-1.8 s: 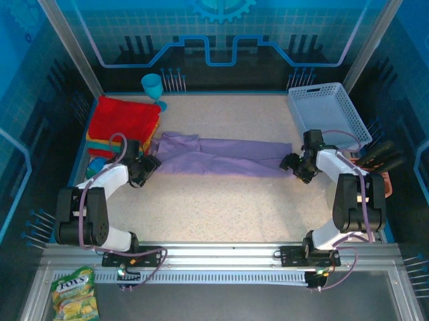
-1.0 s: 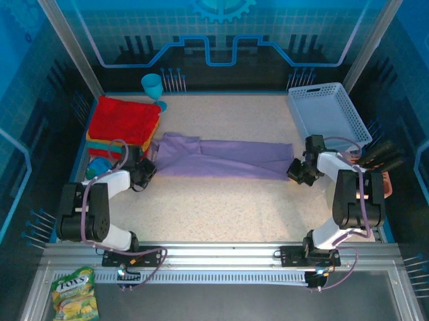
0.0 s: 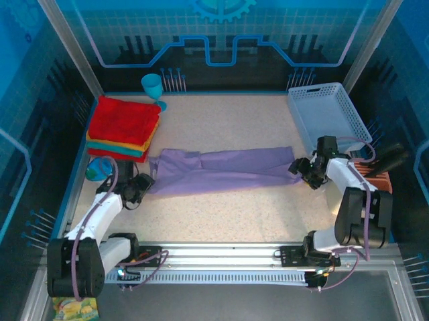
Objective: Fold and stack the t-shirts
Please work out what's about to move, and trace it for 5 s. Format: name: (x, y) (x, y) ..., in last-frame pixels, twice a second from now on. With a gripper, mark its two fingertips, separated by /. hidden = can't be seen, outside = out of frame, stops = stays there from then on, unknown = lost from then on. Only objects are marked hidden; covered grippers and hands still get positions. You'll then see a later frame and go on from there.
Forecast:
purple t-shirt: (223, 171) (222, 171) (223, 168) (223, 168) (223, 168) (223, 168) (225, 167) (231, 163) (230, 161) (223, 163) (224, 165)
robot's left gripper: (143, 192)/(150, 183) (156, 165)/(159, 161) (161, 153)/(163, 151) (157, 136)/(164, 128) (182, 151)/(189, 144) (178, 165)/(185, 158) (174, 168)/(182, 161) (185, 157)/(193, 151) (198, 136)/(206, 131) (205, 124)/(214, 120) (195, 121)/(204, 116)
robot's right gripper: (292, 172)/(304, 182) (286, 168)/(305, 180) (286, 166)/(306, 178) (284, 162)/(304, 172) (275, 162)/(295, 171) (251, 156)/(271, 158) (246, 164)/(268, 161) (265, 169)/(286, 172) (259, 175)/(280, 182) (231, 187)/(251, 196) (242, 184)/(264, 192)

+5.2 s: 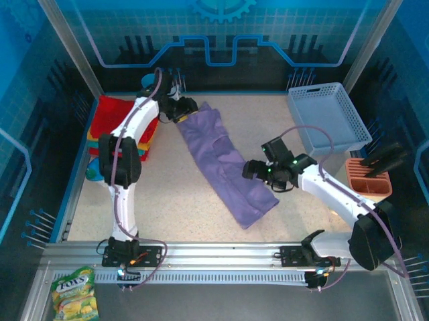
robot's left gripper: (187, 118)/(196, 112) (183, 133)/(191, 128) (195, 130)/(203, 124) (202, 119)/(208, 113) (189, 127)/(198, 120) (182, 168)/(192, 162) (185, 203)/(194, 198) (190, 228)/(200, 224) (191, 228)/(200, 224) (196, 224)/(205, 220) (197, 224)/(205, 220)
robot's right gripper: (247, 174)/(270, 181) (236, 166)/(256, 167) (228, 188)/(248, 189) (206, 188)/(225, 193) (212, 183)/(233, 184) (238, 181)/(256, 182) (248, 208)/(260, 209) (241, 218)/(252, 220) (241, 218)/(250, 220) (240, 218)/(249, 220) (238, 219)/(246, 221)

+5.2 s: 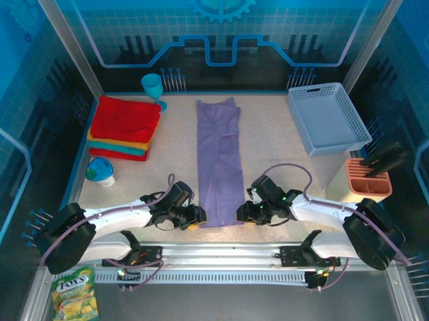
purple t-shirt: (221, 163) (221, 163) (220, 163) (220, 157) (219, 147) (219, 142) (220, 140) stops
robot's left gripper: (198, 224)/(205, 221) (202, 220)/(208, 218) (204, 219)/(205, 218) (203, 211)/(203, 211) (201, 181)/(201, 180) (205, 156)/(206, 156) (203, 146)/(203, 146) (197, 145)/(206, 140) (195, 151)/(205, 145) (194, 183)/(204, 177) (200, 180)/(209, 173)
robot's right gripper: (238, 219)/(245, 221) (240, 220)/(245, 221) (244, 219)/(244, 220) (242, 207)/(242, 207) (237, 175)/(237, 175) (236, 157)/(236, 157) (234, 143)/(235, 143) (225, 137)/(239, 142) (230, 147)/(247, 153) (236, 174)/(251, 180) (233, 168)/(246, 175)

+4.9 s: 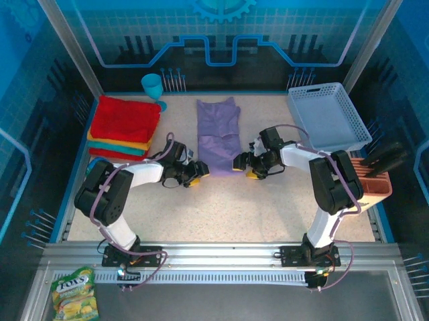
purple t-shirt: (219, 138) (219, 138) (219, 138) (219, 138) (219, 138) (219, 138) (219, 140) (217, 148) (215, 160) (210, 161) (210, 155)
robot's left gripper: (199, 181)/(209, 174) (202, 175)/(210, 169) (202, 173)/(208, 169) (205, 171)/(205, 171) (206, 168)/(206, 168) (206, 167)/(206, 167) (206, 169)/(206, 169) (204, 182)/(204, 182) (203, 193)/(203, 193) (196, 193)/(196, 193) (191, 176)/(192, 176)
robot's right gripper: (234, 169)/(246, 175) (233, 167)/(243, 173) (233, 168)/(241, 172) (232, 167)/(246, 174) (230, 172)/(242, 181) (230, 169)/(237, 177) (235, 172)/(237, 174) (239, 179)/(239, 179) (242, 192)/(242, 192) (235, 179)/(236, 180) (230, 166)/(231, 166)

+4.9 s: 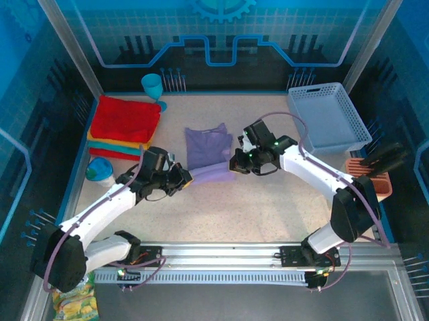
purple t-shirt: (210, 156) (209, 152) (210, 147) (210, 142) (210, 140) (209, 145) (209, 167) (207, 172) (206, 168) (208, 162) (208, 159)
robot's left gripper: (192, 179)/(192, 179) (192, 163)/(192, 163) (193, 149)/(193, 149) (195, 138)/(195, 138) (195, 136)/(196, 136) (196, 161)/(197, 161) (199, 193)/(199, 193) (188, 182)/(189, 181) (186, 164)/(186, 164) (185, 155)/(190, 146) (178, 145)/(185, 132)
robot's right gripper: (231, 169)/(231, 169) (227, 152)/(228, 152) (226, 138)/(226, 138) (225, 127)/(226, 127) (226, 129)/(227, 129) (233, 149)/(234, 150) (239, 185)/(239, 185) (228, 167)/(229, 167) (222, 150)/(222, 150) (216, 137)/(223, 139) (212, 130)/(230, 135)

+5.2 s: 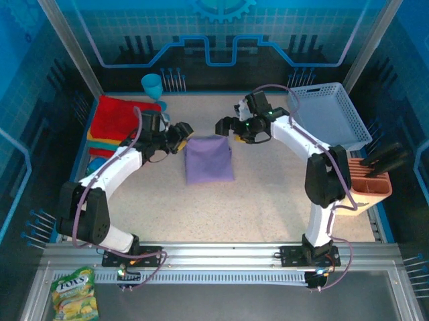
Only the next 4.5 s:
purple t-shirt: (208, 159) (209, 160) (204, 153) (201, 151) (201, 151) (203, 152) (203, 152) (203, 153) (204, 152) (205, 150)
robot's left gripper: (186, 142)/(193, 132) (207, 146)/(211, 138) (200, 141)/(203, 134) (193, 138)/(195, 130) (186, 131)/(187, 124) (184, 122)/(186, 114) (195, 151)/(198, 143) (191, 161)/(195, 154) (179, 154)/(187, 144) (173, 156)/(186, 147)
robot's right gripper: (217, 133)/(234, 139) (214, 143)/(228, 154) (201, 154)/(213, 164) (200, 154)/(212, 164) (200, 154)/(212, 164) (201, 150)/(214, 161) (197, 123)/(210, 134) (195, 127)/(208, 138) (201, 122)/(213, 134) (213, 119)/(225, 129)

